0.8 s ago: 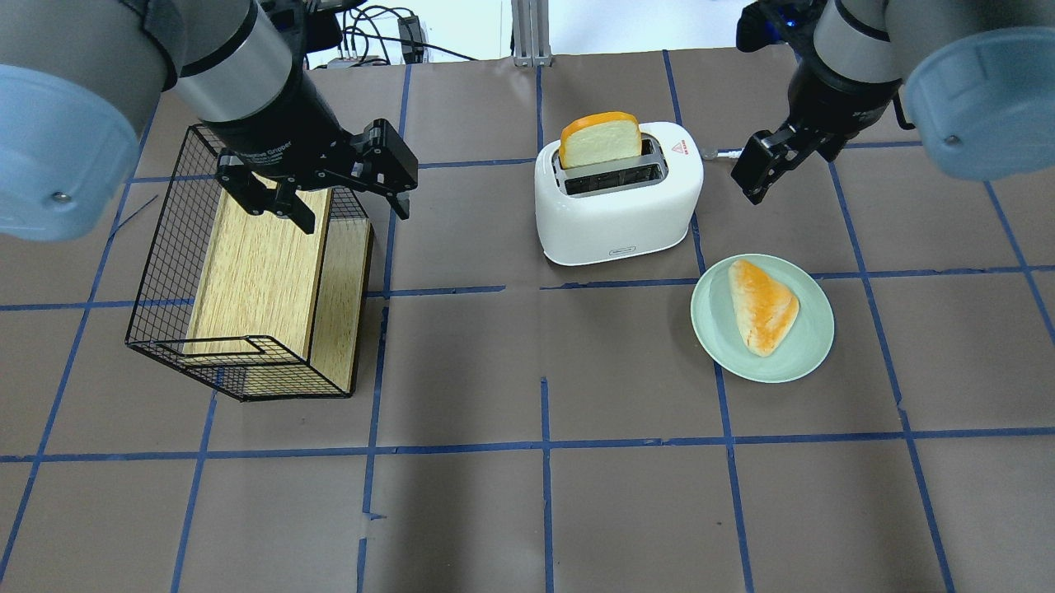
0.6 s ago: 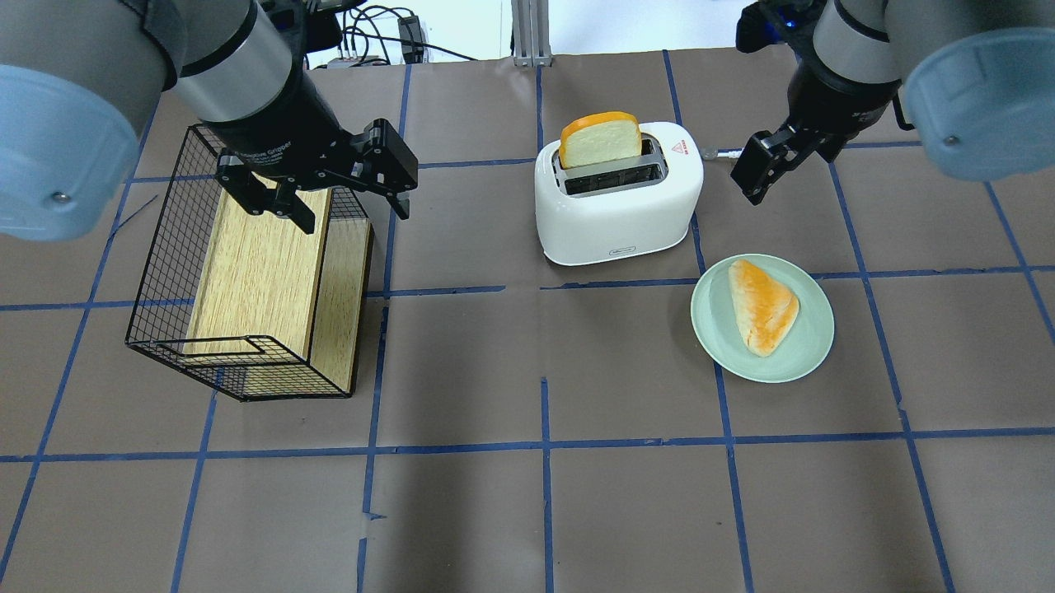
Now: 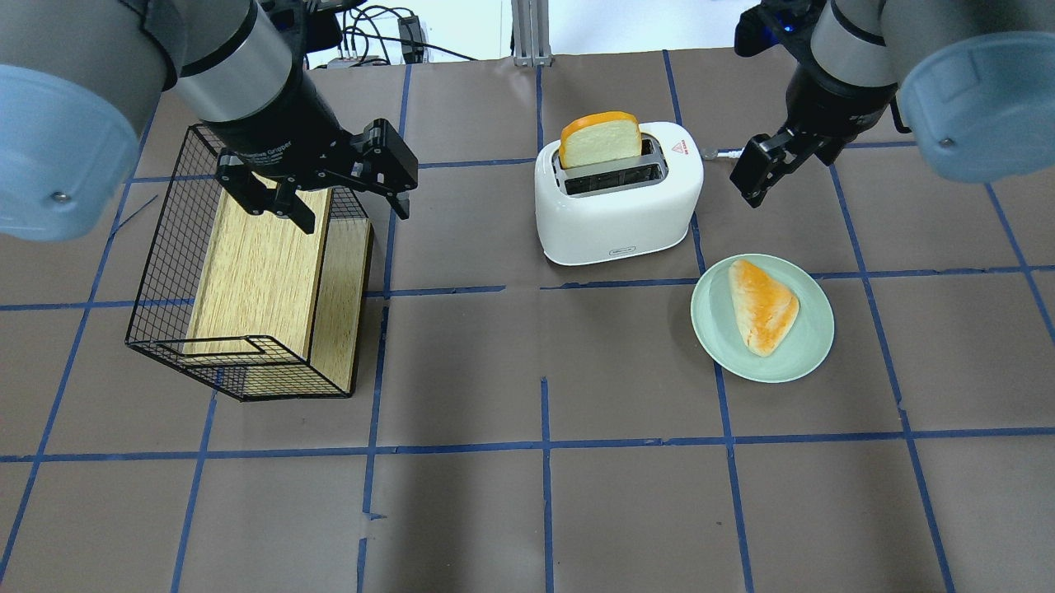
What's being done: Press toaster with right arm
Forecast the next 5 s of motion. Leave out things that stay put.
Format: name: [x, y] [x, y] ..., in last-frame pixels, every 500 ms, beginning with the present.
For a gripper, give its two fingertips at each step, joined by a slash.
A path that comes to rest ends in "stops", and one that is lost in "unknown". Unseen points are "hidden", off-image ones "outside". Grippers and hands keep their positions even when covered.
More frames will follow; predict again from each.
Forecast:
right gripper: [745, 193]/[753, 203] [753, 196]/[761, 204] [763, 174]/[771, 181] [774, 150]/[781, 155] [758, 156]/[765, 161] [740, 165]/[747, 170] [726, 164]/[732, 169] [716, 151]/[720, 156] [710, 154]/[714, 159] [708, 163]/[711, 168] [707, 171]/[710, 176]

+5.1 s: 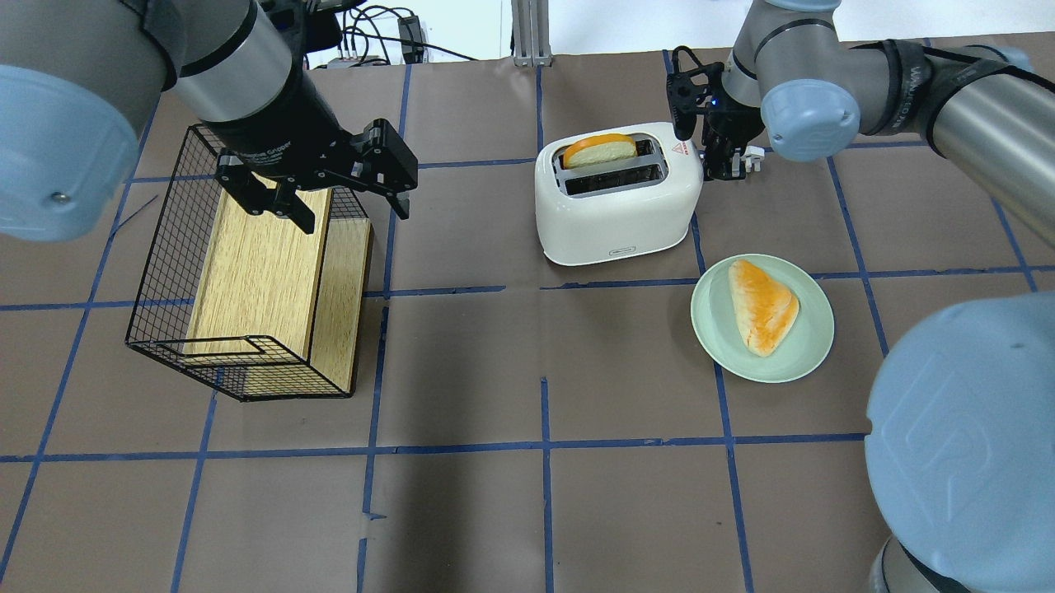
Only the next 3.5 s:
right gripper: [707, 173]/[710, 178] [707, 175]/[710, 180] [707, 176]/[710, 181] [707, 177]/[710, 182] [709, 176]/[712, 181] [722, 156]/[726, 160] [744, 144]/[750, 149] [752, 162]/[760, 168]

